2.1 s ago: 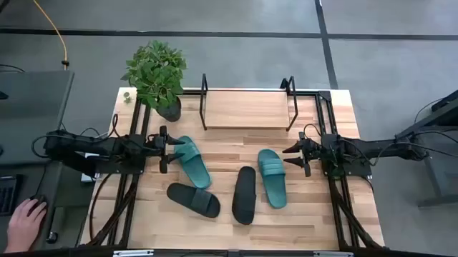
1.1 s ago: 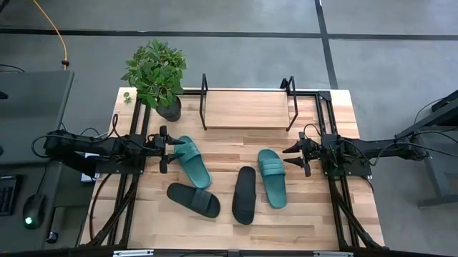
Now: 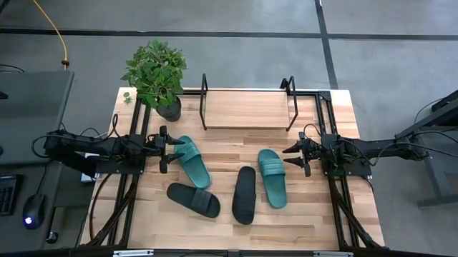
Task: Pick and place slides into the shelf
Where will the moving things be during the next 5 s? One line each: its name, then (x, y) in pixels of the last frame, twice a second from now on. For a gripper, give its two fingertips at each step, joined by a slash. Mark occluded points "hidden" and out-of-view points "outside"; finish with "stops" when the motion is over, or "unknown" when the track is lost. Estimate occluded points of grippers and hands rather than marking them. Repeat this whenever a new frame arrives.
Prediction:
robot's left gripper: (185, 144)/(186, 154) (185, 144)/(186, 154) (185, 144)/(186, 154) (185, 144)/(186, 154) (185, 144)/(186, 154) (185, 144)/(186, 154) (185, 144)/(186, 154) (185, 144)/(186, 153) (185, 142)/(186, 150) (185, 138)/(185, 146) (183, 136)/(183, 144)

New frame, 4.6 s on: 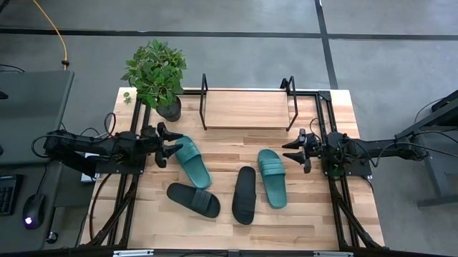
robot's left gripper: (184, 136)/(184, 145) (183, 136)/(182, 143) (182, 132)/(181, 140) (180, 128)/(180, 137) stops
robot's right gripper: (282, 154)/(282, 147) (283, 153)/(282, 145) (284, 151)/(284, 142) (276, 154)/(278, 146) (267, 170)/(268, 162) (269, 174)/(270, 167) (273, 186)/(274, 180) (269, 182)/(271, 176) (273, 179)/(275, 173) (272, 175)/(275, 170) (273, 176)/(275, 170)

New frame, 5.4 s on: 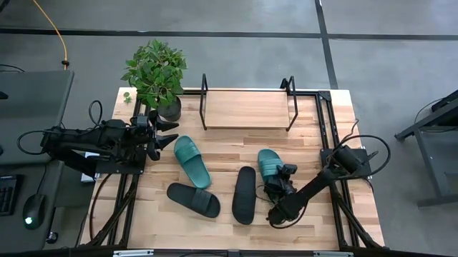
teal slide sandal: (273, 178) (272, 176) (272, 173) (273, 168) (274, 153) (272, 137) (269, 121) (268, 107) (267, 98) (271, 97) (274, 99)
robot's left gripper: (179, 125)/(180, 135) (180, 127)/(180, 136) (180, 127)/(180, 136) (180, 127)/(180, 136) (180, 127)/(180, 136) (179, 122)/(180, 131) (178, 121)/(180, 130) (178, 120)/(180, 130) (177, 118)/(179, 128) stops
robot's right gripper: (274, 170)/(277, 164) (272, 166)/(274, 162) (273, 164)/(273, 164) (277, 156)/(277, 156) (278, 141)/(278, 141) (278, 124)/(278, 124) (268, 110)/(268, 110) (269, 96)/(269, 96) (269, 83)/(269, 83) (273, 87)/(273, 87) (276, 88)/(276, 88)

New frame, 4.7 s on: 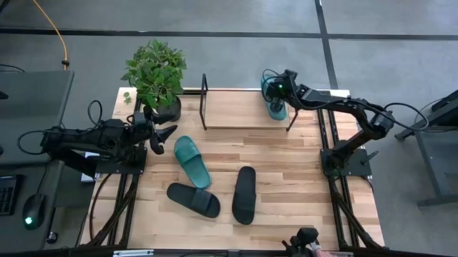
teal slide sandal: (273, 97) (274, 101) (277, 104) (279, 105) stops
robot's right gripper: (276, 86)/(276, 86) (277, 90)/(277, 90) (281, 93)/(281, 93) (281, 94)/(281, 94) (282, 95)/(282, 95) (280, 98)/(281, 95) (280, 101)/(282, 96) (279, 104)/(281, 99) (275, 106)/(277, 101) (276, 107)/(277, 102) (262, 114)/(264, 109)

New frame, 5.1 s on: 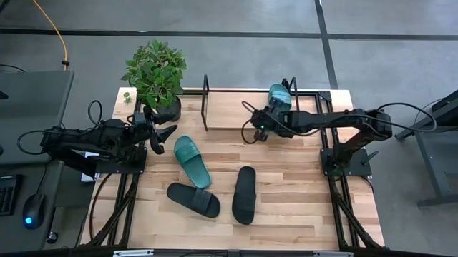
robot's left gripper: (176, 116)/(179, 125) (177, 119)/(179, 128) (181, 130)/(180, 139) (184, 143)/(181, 153) (183, 144)/(184, 153) (177, 143)/(180, 151) (179, 141)/(182, 147) (181, 142)/(184, 148) (183, 144)/(185, 150) (187, 148)/(189, 154) (189, 149)/(191, 153)
robot's right gripper: (258, 118)/(260, 112) (245, 137)/(246, 131) (238, 142)/(240, 136) (237, 147)/(238, 141) (237, 150)/(238, 144) (236, 154)/(237, 148) stops

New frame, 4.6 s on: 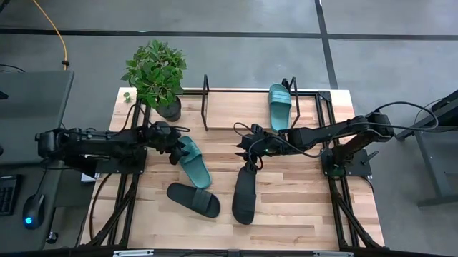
teal slide sandal: (192, 161) (194, 162) (196, 163) (198, 162) (202, 159) (205, 156) (207, 156) (208, 157) (209, 160) stops
robot's left gripper: (187, 148)/(190, 154) (190, 150)/(191, 153) (192, 150)/(192, 151) (194, 149)/(194, 150) (197, 149)/(197, 149) (200, 147)/(200, 147) (201, 147)/(201, 147) (200, 148)/(199, 149) (200, 157)/(200, 157) stops
robot's right gripper: (235, 154)/(237, 147) (235, 154)/(236, 147) (236, 154)/(236, 147) (236, 155)/(237, 149) (233, 155)/(233, 148) (233, 152)/(233, 146) (224, 158)/(223, 153) (216, 167)/(214, 161) (214, 169)/(212, 161) (212, 164)/(211, 155) (212, 161)/(212, 157)

